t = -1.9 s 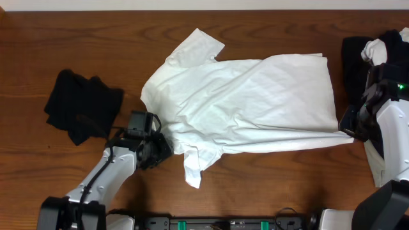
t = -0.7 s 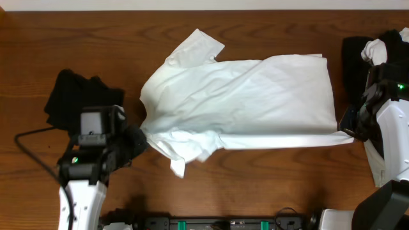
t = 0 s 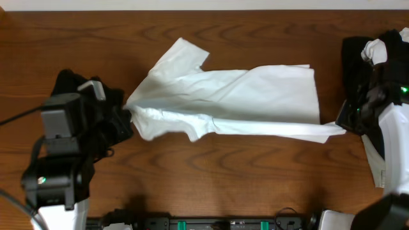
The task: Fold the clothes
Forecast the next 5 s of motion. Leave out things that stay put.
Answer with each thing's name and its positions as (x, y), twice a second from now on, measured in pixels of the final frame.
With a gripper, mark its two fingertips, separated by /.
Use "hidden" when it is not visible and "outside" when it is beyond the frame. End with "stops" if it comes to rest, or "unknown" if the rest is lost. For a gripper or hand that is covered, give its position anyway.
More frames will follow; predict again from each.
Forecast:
white T-shirt: (225, 100) (230, 119) (235, 139) (237, 98) (243, 46) (245, 88) (246, 105) (245, 106) (242, 101) (242, 95) (242, 95)
robot's left gripper: (128, 110)/(128, 110) (108, 113)/(109, 113) (101, 100)/(102, 100) (133, 27)/(134, 27) (108, 7)/(108, 7) (156, 104)/(157, 104) (162, 159)/(163, 159) (158, 159)/(159, 158) (153, 119)/(154, 118) (152, 114)/(153, 113) (151, 104)/(152, 103)
robot's right gripper: (346, 125)/(346, 125) (388, 116)/(388, 116) outside (362, 57)/(362, 57) (398, 41)/(398, 41) (361, 124)/(361, 124) (345, 155)/(345, 155) (345, 156)/(345, 156) (351, 133)/(351, 133) (360, 131)/(360, 131) (354, 128)/(354, 128)

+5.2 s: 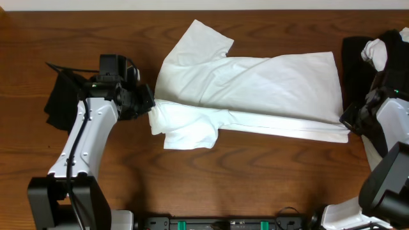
white T-shirt: (242, 95) (242, 95) (240, 95) (240, 95) (240, 95) (240, 95) (239, 97) (238, 99) stops
robot's left gripper: (150, 103)/(151, 103) (152, 103)/(153, 103) (146, 103)/(156, 99) (144, 123)/(157, 117) (156, 137)/(169, 133) (165, 131)/(176, 128) (168, 139)/(169, 138) (174, 142)/(176, 141) (174, 147)/(175, 147) (171, 154)/(178, 152) (181, 153)/(181, 152)
robot's right gripper: (351, 128)/(351, 128) (351, 123)/(351, 123) (346, 116)/(353, 122) (343, 121)/(348, 125) (329, 133)/(334, 136) stops

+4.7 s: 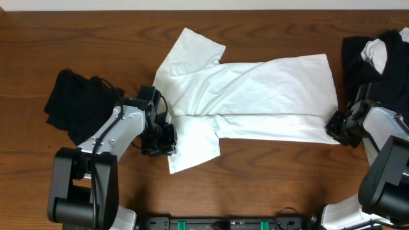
robot's left gripper: (174, 153)/(176, 152) (188, 145)/(189, 145) (175, 95)/(178, 94) (167, 105)/(175, 101) (168, 120)/(177, 116) (168, 121)/(174, 119) (175, 106)/(176, 106) (169, 114)/(178, 109) (161, 131)/(172, 128) (151, 129)/(163, 125) (158, 149)/(170, 144)

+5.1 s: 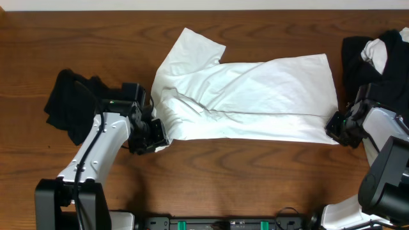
white T-shirt: (238, 99) (238, 99) (238, 99) (237, 99) (237, 96) (236, 95) (235, 101) (235, 102) (236, 102) (236, 105) (236, 109)
robot's left gripper: (156, 147)/(169, 143) (155, 149)/(168, 146) (152, 147)/(165, 143) (152, 141)/(166, 138) (139, 128)/(141, 127) (127, 120)/(135, 118) (127, 133)/(136, 131) (123, 132)/(128, 132) (134, 122)/(138, 121) (152, 126)/(156, 126) (149, 157)/(152, 156)
robot's right gripper: (329, 134)/(333, 137) (329, 134)/(333, 137) (329, 134)/(333, 138) (329, 134)/(333, 138) (327, 134)/(332, 138) (327, 134)/(331, 137) (327, 134)/(331, 137) (327, 134)/(331, 137) (329, 133)/(334, 136) (329, 136)/(334, 139) (330, 148)/(335, 151)

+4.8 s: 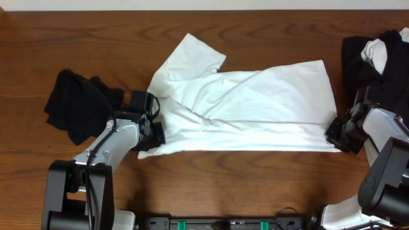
white T-shirt: (236, 107) (236, 113) (235, 119) stops
robot's left gripper: (152, 144)/(156, 143) (145, 155)/(148, 155) (144, 152)/(147, 151) stops
robot's right gripper: (329, 143)/(335, 147) (330, 149)/(334, 152) (333, 146)/(339, 151) (335, 140)/(342, 146) (335, 139)/(342, 144) (334, 144)/(338, 147) (336, 132)/(336, 132) (334, 121)/(338, 124) (307, 127)/(308, 127) (268, 138)/(269, 138) (227, 147)/(228, 146)

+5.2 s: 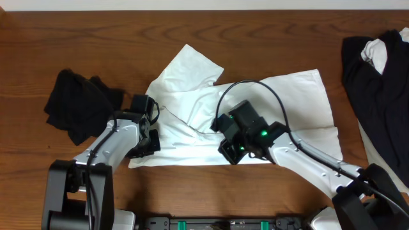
robot's right gripper: (219, 150)/(220, 149) (211, 151)/(212, 150) (215, 148)/(216, 147) (226, 141)/(227, 141) (240, 136)/(241, 135) (256, 132)/(257, 132) (282, 132)/(284, 132) (306, 127)/(311, 129) (324, 132)/(330, 134) (323, 140)/(329, 143) (316, 142)/(324, 145)

